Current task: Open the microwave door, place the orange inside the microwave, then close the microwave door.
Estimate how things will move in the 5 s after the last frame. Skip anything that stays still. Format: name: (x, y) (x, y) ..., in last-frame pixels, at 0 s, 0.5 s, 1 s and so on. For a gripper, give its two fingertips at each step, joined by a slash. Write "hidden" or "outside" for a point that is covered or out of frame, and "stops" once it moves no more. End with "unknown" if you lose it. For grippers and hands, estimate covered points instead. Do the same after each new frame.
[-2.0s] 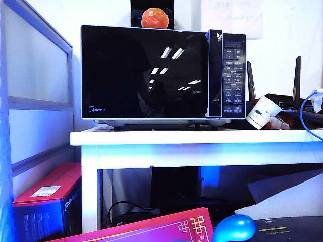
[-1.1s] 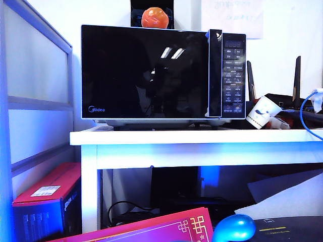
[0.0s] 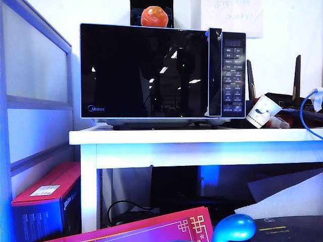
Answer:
left gripper: outside outside outside outside outside (129, 3)/(150, 0) (132, 4)/(157, 1) (140, 8)/(162, 5) (143, 13)/(164, 10) (146, 15)/(166, 13) (149, 17)/(168, 14)

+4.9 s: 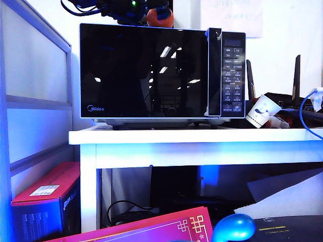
orange: (160, 19) (161, 19) (161, 19) (164, 19) (165, 17) (159, 3) hidden hidden hidden hidden hidden
left gripper: (148, 17)/(168, 15) (150, 16)/(171, 12) (149, 15)/(170, 11) (151, 15)/(170, 11) (153, 12)/(171, 9) outside outside outside outside outside outside

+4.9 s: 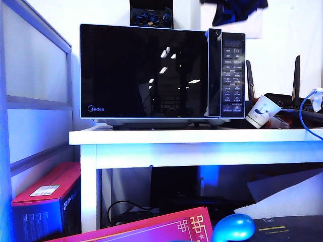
right gripper: (213, 25)/(235, 20) (208, 39)/(229, 40) (205, 51)/(227, 50) (201, 58)/(224, 57) (199, 62)/(223, 61) (201, 64)/(221, 63) (204, 64)/(221, 63) (205, 63)/(222, 62) (204, 61)/(222, 60) (205, 61)/(223, 60) (207, 60)/(224, 59)

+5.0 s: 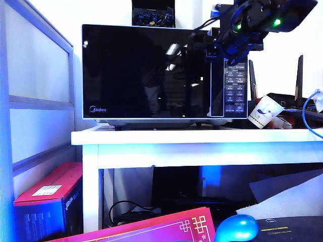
right gripper: (207, 60)/(224, 59) (204, 60)/(224, 59) (203, 58)/(224, 57) (204, 48)/(226, 47) (210, 33)/(236, 32) (223, 13)/(255, 12) (238, 28)/(260, 25) (241, 33)/(254, 35) (243, 40)/(251, 45) (232, 43)/(239, 49) (219, 50)/(227, 55)

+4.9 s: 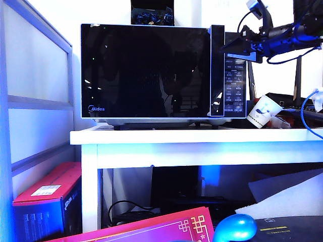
right gripper: (220, 50)/(228, 55) (215, 47)/(225, 53) (212, 44)/(224, 50) (216, 42)/(224, 48) (220, 39)/(227, 45) (215, 40)/(225, 47) (212, 40)/(225, 48) (214, 35)/(225, 42) (214, 31)/(225, 38) (213, 28)/(225, 36) (213, 25)/(225, 35)

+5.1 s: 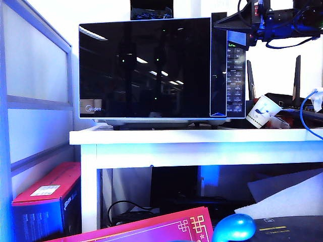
orange: hidden (163, 2) (166, 8) (169, 15) (170, 17) hidden hidden hidden hidden (168, 0) hidden
black microwave door: (153, 69) (153, 68) (153, 68) (153, 68) (153, 68) (153, 67) (153, 67) (153, 66) (153, 65) (152, 63) (150, 61)
left gripper: outside outside (155, 6)/(175, 3) (157, 9)/(176, 6) (159, 13)/(178, 10) (160, 16)/(180, 13) (160, 16)/(180, 13) (160, 14)/(179, 11) outside outside outside
right gripper: (213, 25)/(225, 35) (214, 22)/(224, 32) (215, 20)/(224, 30) (222, 18)/(224, 31) (228, 17)/(227, 31) (232, 21)/(232, 33) (222, 25)/(223, 32) (220, 25)/(221, 33) (218, 24)/(219, 33) (212, 20)/(214, 32) (204, 17)/(206, 31)

